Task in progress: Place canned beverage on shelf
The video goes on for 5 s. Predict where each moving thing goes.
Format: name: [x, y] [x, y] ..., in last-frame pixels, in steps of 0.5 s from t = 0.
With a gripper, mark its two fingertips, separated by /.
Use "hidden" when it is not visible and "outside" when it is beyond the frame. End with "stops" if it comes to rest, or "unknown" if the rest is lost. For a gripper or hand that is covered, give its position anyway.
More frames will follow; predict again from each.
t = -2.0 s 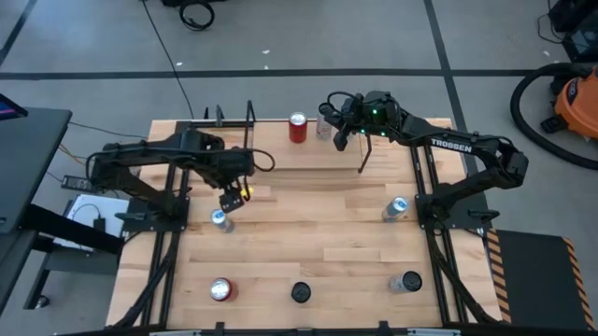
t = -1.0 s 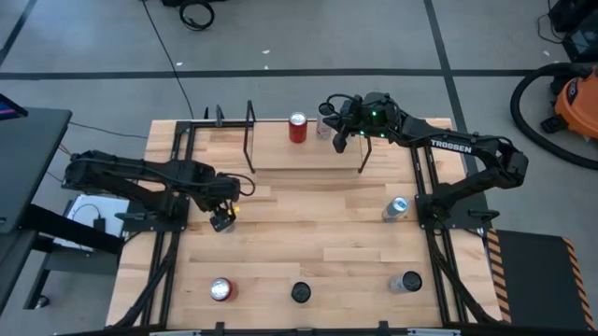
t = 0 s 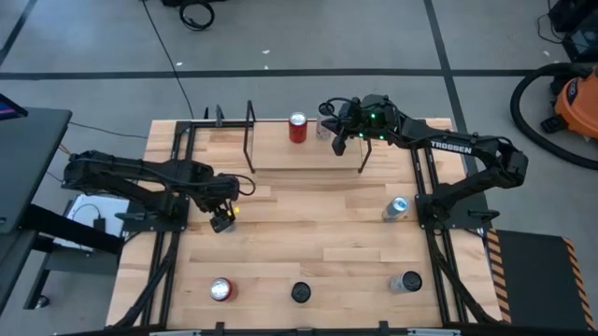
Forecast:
robot's left gripper: [218, 207]/[226, 221] [219, 207]/[227, 221] [217, 201]/[225, 216] [221, 197]/[229, 210] [223, 195]/[230, 209] [224, 195]/[233, 207] [221, 190]/[230, 203] [213, 190]/[227, 208] [217, 200]/[230, 219] stops

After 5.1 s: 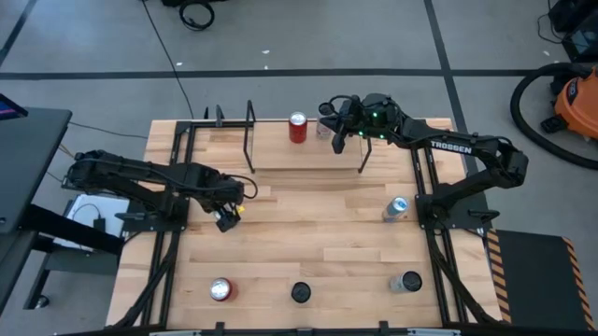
light blue slim can: [226, 217] [226, 217] [226, 217] [226, 216] [230, 208] [240, 186] [253, 161] [258, 143] [263, 125] [265, 128] [267, 131]
robot's left gripper: [217, 202]/[229, 221] [217, 202]/[229, 221] [218, 203]/[228, 219] [219, 204]/[227, 215] [222, 200]/[229, 211] [227, 173]/[235, 183] [246, 143]/[252, 155] [264, 120]/[268, 133] [257, 111]/[262, 123] [260, 116]/[265, 127] [262, 116]/[266, 128]

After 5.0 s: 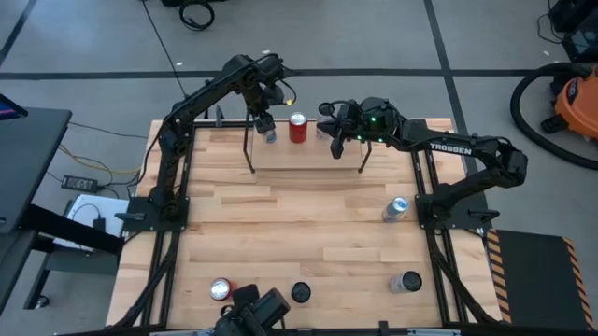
robot's left gripper: [262, 116]/[266, 128] [264, 116]/[268, 127] [263, 117]/[267, 128] [264, 119]/[269, 130] [264, 119]/[268, 131] [265, 119]/[269, 131] [265, 118]/[270, 132] [263, 118]/[268, 132] [262, 108]/[269, 122] [268, 118]/[275, 134] [275, 132]/[279, 150]
robot's right gripper: [317, 126]/[317, 126] [317, 126]/[317, 126] [317, 126]/[317, 126] [317, 126]/[317, 126] [317, 126]/[317, 126] [317, 126]/[317, 126] [317, 126]/[317, 126] [317, 127]/[318, 126] [316, 132]/[316, 132] [314, 149]/[314, 149] [313, 154]/[313, 154]

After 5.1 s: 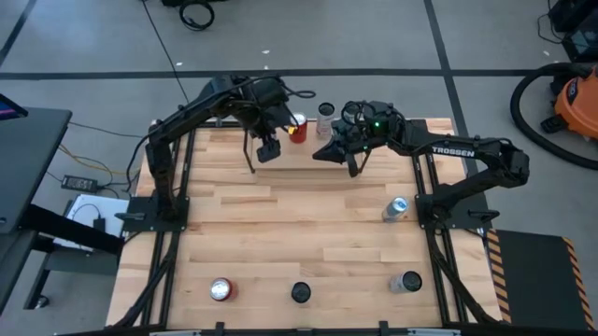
robot's left gripper: [275, 134]/[279, 153] [276, 143]/[280, 162] [276, 143]/[280, 162] [276, 142]/[279, 162] [276, 142]/[279, 162] [276, 142]/[279, 162] [276, 142]/[279, 162] [276, 142]/[279, 162] [272, 142]/[275, 162] [248, 157]/[252, 177] [241, 175]/[245, 194]
robot's right gripper: [313, 157]/[313, 156] [312, 163]/[311, 161] [315, 182]/[309, 170] [316, 189]/[308, 174] [312, 183]/[307, 168] [315, 189]/[308, 174] [320, 197]/[311, 179] [312, 183]/[304, 165] [318, 210]/[306, 193] [320, 244]/[312, 220] [319, 265]/[317, 239]

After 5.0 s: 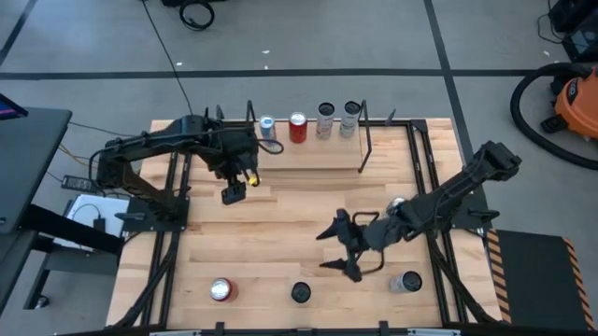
silver can with black lid: [301, 291] [301, 291] [301, 291] [301, 291] [301, 291] [301, 291] [300, 292] [299, 293] [301, 277] [312, 240] [332, 203]
robot's left gripper: [241, 175]/[245, 194] [241, 186]/[244, 206] [252, 185]/[257, 203] [257, 184]/[263, 202] [260, 184]/[265, 202] [260, 183]/[266, 202] [261, 183]/[266, 202] [261, 183]/[267, 202] [261, 183]/[267, 201] [261, 185]/[266, 204] [261, 190]/[265, 210]
robot's right gripper: [319, 265]/[317, 239] [317, 291]/[314, 265] [319, 303]/[313, 277] [314, 306]/[310, 279] [306, 302]/[304, 276] [304, 303]/[301, 276] [297, 310]/[294, 284] [296, 306]/[293, 283] [295, 295]/[294, 276] [307, 235]/[314, 218] [325, 197]/[339, 187]

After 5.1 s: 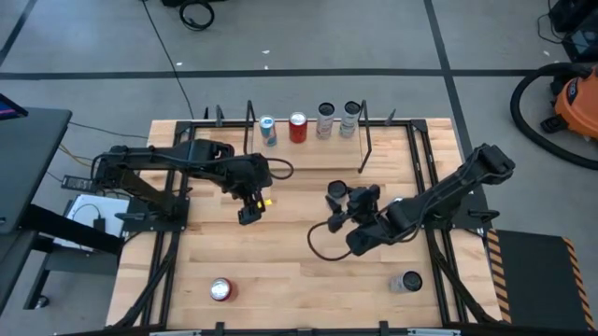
silver can with black lid: [335, 196] [336, 201] [337, 205] [337, 206] [337, 207] [336, 208] stops
robot's right gripper: [328, 195]/[341, 186] [332, 197]/[345, 189] [330, 206]/[341, 197] [328, 207]/[342, 196] [327, 205]/[341, 195] [320, 210]/[334, 194] [321, 203]/[333, 183] [331, 213]/[329, 189] [337, 219]/[331, 196] [334, 219]/[328, 197] [329, 214]/[326, 196]

